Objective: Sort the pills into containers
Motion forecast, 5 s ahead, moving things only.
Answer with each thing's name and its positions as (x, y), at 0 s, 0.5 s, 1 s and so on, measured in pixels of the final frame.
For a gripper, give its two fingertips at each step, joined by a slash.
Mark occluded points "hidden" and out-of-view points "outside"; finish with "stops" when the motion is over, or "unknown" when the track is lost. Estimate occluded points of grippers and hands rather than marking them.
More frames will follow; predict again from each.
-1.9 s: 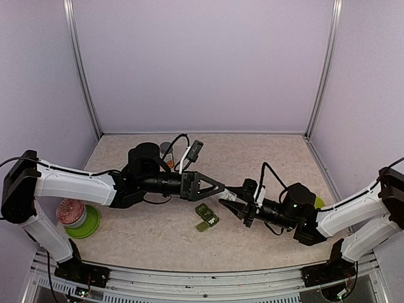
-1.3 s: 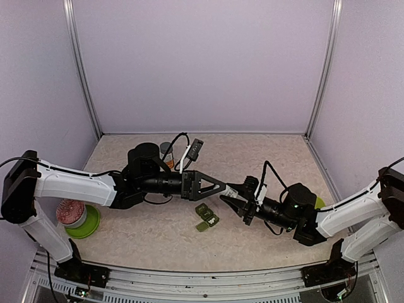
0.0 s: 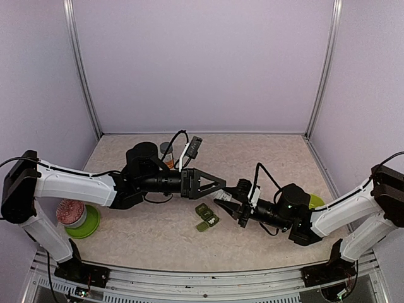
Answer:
robot's left gripper: (220, 181)/(225, 184) (218, 185)/(224, 188) (219, 185)/(224, 188) (219, 186)/(224, 189) (219, 187)/(224, 190) stops
robot's right gripper: (215, 200)/(219, 191) (219, 199)/(224, 190) (222, 196)/(227, 187) (218, 202)/(223, 193) (218, 203)/(222, 194) (221, 197)/(227, 188) (219, 200)/(224, 191) (216, 203)/(221, 194) (218, 199)/(223, 190) (219, 199)/(224, 190) (215, 201)/(220, 193)

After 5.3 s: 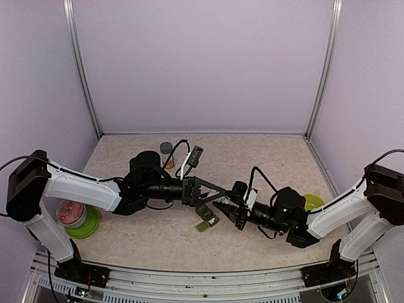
white pill bottle: (221, 199) (223, 198) (223, 196) (223, 198) (223, 199) (223, 199) (224, 197) (225, 196) (222, 198) (230, 211) (267, 259)
robot's left gripper: (219, 190)/(225, 192) (217, 191)/(223, 192) (211, 190)/(216, 189) (212, 193)/(216, 193) (213, 196)/(216, 195) (214, 196)/(215, 196) (215, 192)/(216, 193) (216, 192)/(216, 195) (214, 193)/(214, 194) (207, 191)/(209, 192) (188, 177)/(189, 178)
robot's right gripper: (213, 203)/(218, 194) (215, 202)/(220, 193) (218, 202)/(223, 192) (218, 204)/(222, 194) (217, 205)/(222, 195) (217, 205)/(222, 195) (218, 202)/(223, 193) (218, 203)/(223, 194) (215, 206)/(221, 193) (210, 210)/(225, 183) (217, 198)/(237, 174)

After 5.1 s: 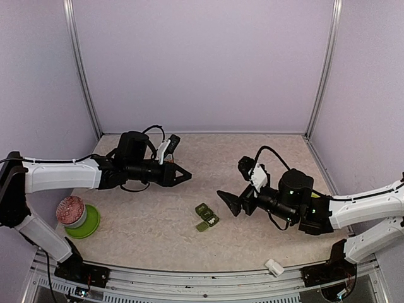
robot's left gripper: (187, 175)/(191, 176) (206, 198)/(216, 211) (230, 215)/(242, 233) (257, 236)/(267, 261) (265, 247)/(271, 270) (267, 258)/(270, 274) (268, 260)/(270, 270) (268, 260)/(270, 271) (266, 258)/(269, 269) (266, 257)/(268, 271) (269, 258)/(269, 273)
robot's right gripper: (218, 193)/(238, 170) (238, 193)/(260, 178) (254, 191)/(277, 183) (262, 185)/(286, 181) stops

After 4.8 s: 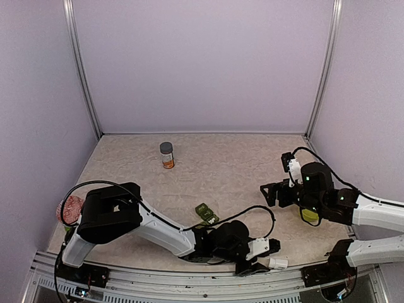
white pill bottle: (277, 264) (277, 264) (278, 264) (271, 255) (234, 222) (226, 208) (234, 205) (236, 212) (236, 216) (235, 218) (232, 218)
robot's left gripper: (268, 257)/(268, 271) (270, 259)/(269, 273) (272, 262)/(271, 269) (264, 251)/(266, 258) (229, 219)/(232, 227) (217, 206)/(221, 213) (228, 203)/(232, 209) (229, 211)/(233, 218) (228, 215)/(232, 222) (229, 217)/(233, 223) (225, 217)/(229, 223)
robot's right gripper: (261, 187)/(284, 182) (261, 188)/(283, 182) (261, 189)/(284, 183) (262, 190)/(284, 184) (261, 189)/(284, 182) (250, 194)/(270, 188) (239, 199)/(258, 194) (234, 202)/(253, 198) (229, 206)/(248, 202) (229, 207)/(246, 204) (230, 211)/(243, 209)

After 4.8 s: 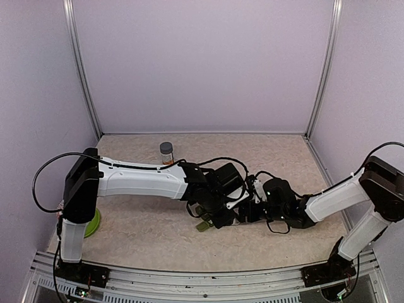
white pill bottle: (234, 218) (231, 218) (230, 218) (229, 217) (227, 215) (225, 202) (226, 170) (213, 168) (200, 162) (191, 159) (189, 160)
robot's left gripper: (226, 217)/(230, 224) (223, 215)/(228, 223) (225, 213)/(231, 223) (226, 209)/(235, 221) (227, 211)/(232, 217) (220, 197)/(225, 203) (225, 165)/(230, 170) (211, 164)/(216, 168) (190, 153)/(196, 156) (187, 155)/(193, 158) (183, 153)/(194, 159)
robot's right gripper: (229, 210)/(244, 208) (233, 214)/(244, 213) (233, 216)/(242, 215) (239, 209)/(250, 208) (242, 206)/(254, 205) (248, 204)/(260, 203) (253, 201)/(269, 201) (258, 201)/(274, 200) (258, 201)/(274, 201) (259, 203)/(275, 202) (258, 205)/(274, 204)

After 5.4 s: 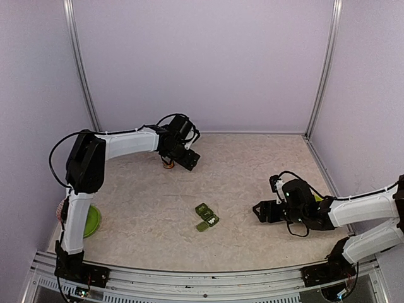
green pill organizer: (206, 217) (206, 217) (207, 216) (207, 215) (213, 216) (214, 217) stops
robot's left gripper: (179, 155)/(196, 165) (178, 184)/(199, 196) (176, 198)/(197, 211) (181, 201)/(202, 213) (200, 196)/(219, 209) (192, 172)/(212, 183) (187, 194)/(206, 204) (193, 195)/(211, 204) (198, 198)/(214, 206) (199, 205)/(213, 211) (200, 207)/(211, 213)
robot's right gripper: (254, 208)/(270, 207) (241, 208)/(261, 203) (234, 209)/(254, 202) (233, 210)/(253, 203) (233, 214)/(252, 205) (223, 214)/(237, 202) (220, 219)/(231, 214) (221, 216)/(229, 215) (221, 215)/(226, 214) stops

